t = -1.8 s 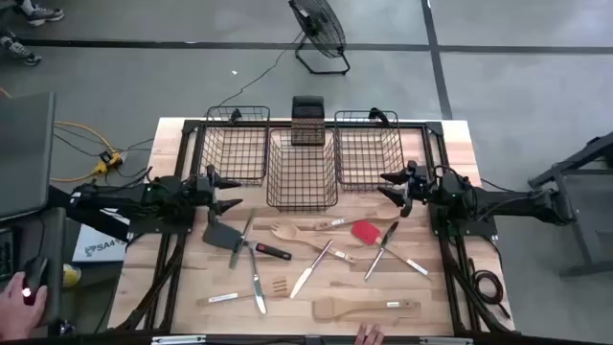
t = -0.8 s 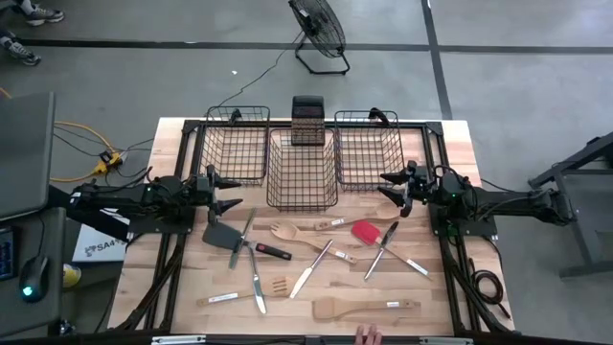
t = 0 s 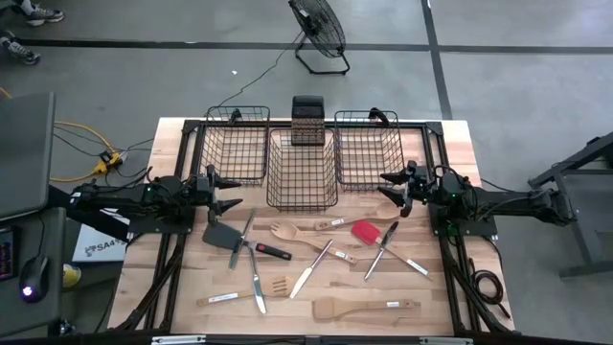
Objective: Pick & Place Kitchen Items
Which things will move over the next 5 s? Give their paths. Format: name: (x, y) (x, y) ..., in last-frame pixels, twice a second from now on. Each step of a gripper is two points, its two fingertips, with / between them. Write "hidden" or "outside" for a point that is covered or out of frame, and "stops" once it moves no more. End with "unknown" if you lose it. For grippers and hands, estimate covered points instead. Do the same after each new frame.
robot's right gripper: (378, 187)/(380, 176) (378, 187)/(380, 176) (378, 187)/(380, 176) (378, 185)/(380, 175) (378, 188)/(381, 178) (381, 206)/(381, 193) (383, 224)/(378, 210) (380, 227)/(373, 213) (387, 236)/(377, 226) (389, 242)/(379, 232) (391, 245)/(380, 235)

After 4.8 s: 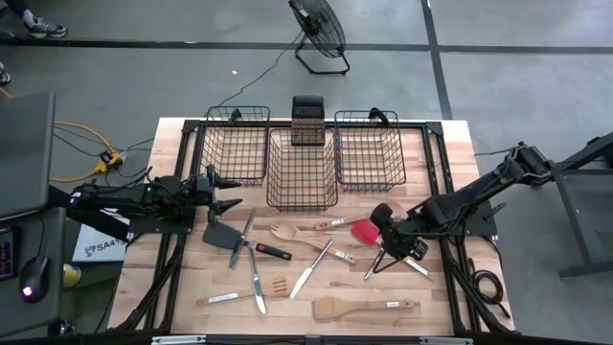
silver table knife: (381, 250) (381, 250) (381, 250) (381, 250) (381, 250) (382, 250) (382, 248) (381, 244) (372, 232) (374, 196) (377, 159)
robot's right gripper: (391, 244)/(380, 234) (391, 251)/(379, 242) (387, 258)/(376, 250) (387, 256)/(377, 249) (385, 255)/(379, 250) (381, 253)/(379, 251) (380, 251)/(380, 250) (379, 246)/(378, 245) (370, 234)/(370, 233) (362, 195)/(362, 194) (376, 150)/(376, 149)

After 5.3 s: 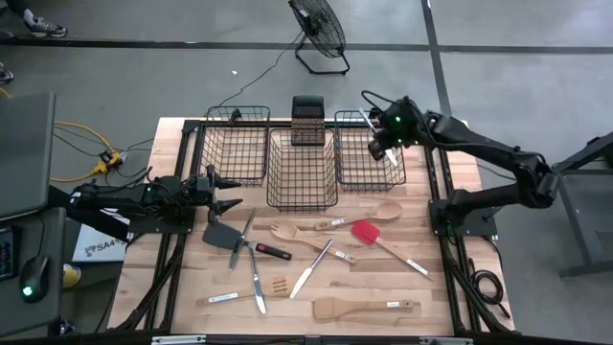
silver table knife: (378, 137) (373, 143) (368, 148) (365, 151) (364, 151) (364, 153) (363, 155) (360, 158) stops
robot's right gripper: (374, 137)/(375, 136) (365, 140)/(366, 140) (363, 150)/(364, 149) (363, 152)/(364, 152) (360, 152)/(361, 151) (360, 156)/(360, 156) (360, 156)/(360, 156) (359, 157)/(361, 155) (362, 147)/(365, 144) (364, 137)/(367, 134) (357, 143)/(359, 140)

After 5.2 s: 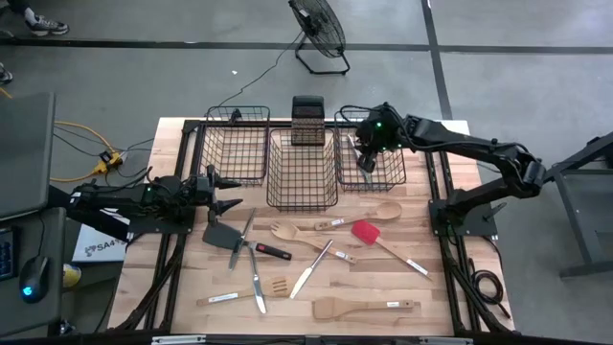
robot's right gripper: (355, 147)/(356, 143) (346, 157)/(347, 152) (340, 188)/(339, 183) (341, 212)/(338, 207) (338, 228)/(333, 221) (338, 232)/(333, 224) (337, 249)/(330, 242) (327, 267)/(318, 260) (326, 262)/(316, 256) stops

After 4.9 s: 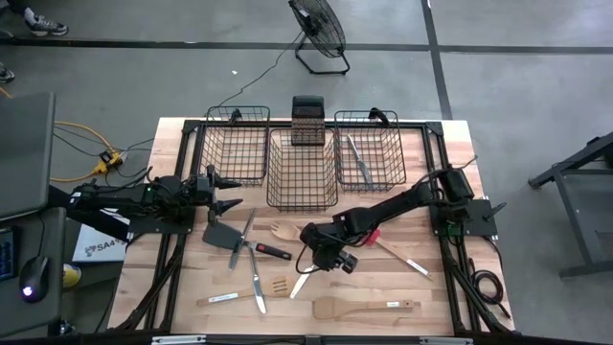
silver table knife: (311, 269) (311, 269) (312, 269) (312, 269) (311, 267) (311, 263) (317, 238) (327, 205) (338, 171) (351, 150) (363, 132)
silver table knife: (257, 282) (257, 282) (257, 282) (257, 282) (256, 280) (253, 275) (250, 272) stops
robot's right gripper: (324, 264)/(315, 257) (323, 263)/(315, 255) (322, 259)/(318, 256) (320, 256)/(319, 255) (320, 256)/(319, 255) (320, 253)/(320, 252) (325, 244)/(324, 243) (329, 223)/(329, 222) (343, 173)/(342, 172) (363, 150)/(364, 149) (370, 142)/(370, 142)

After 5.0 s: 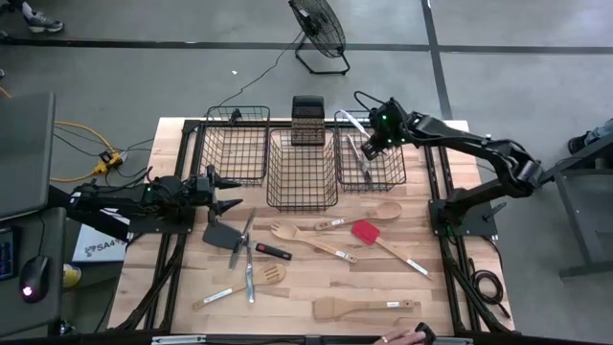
silver table knife: (359, 159) (370, 156) (384, 158) (392, 159) stops
silver table knife: (363, 131) (366, 142) (369, 147) (371, 150) stops
black wire basket: (370, 150) (375, 147) (380, 147) stops
robot's right gripper: (370, 141)/(371, 141) (371, 150)/(371, 149) (372, 156)/(373, 155) (372, 155)/(377, 153) (376, 152)/(381, 149) (371, 160)/(375, 154) (363, 191)/(363, 183) (370, 207)/(369, 199) (374, 214)/(373, 206) (379, 219)/(377, 211) (379, 219)/(378, 212)

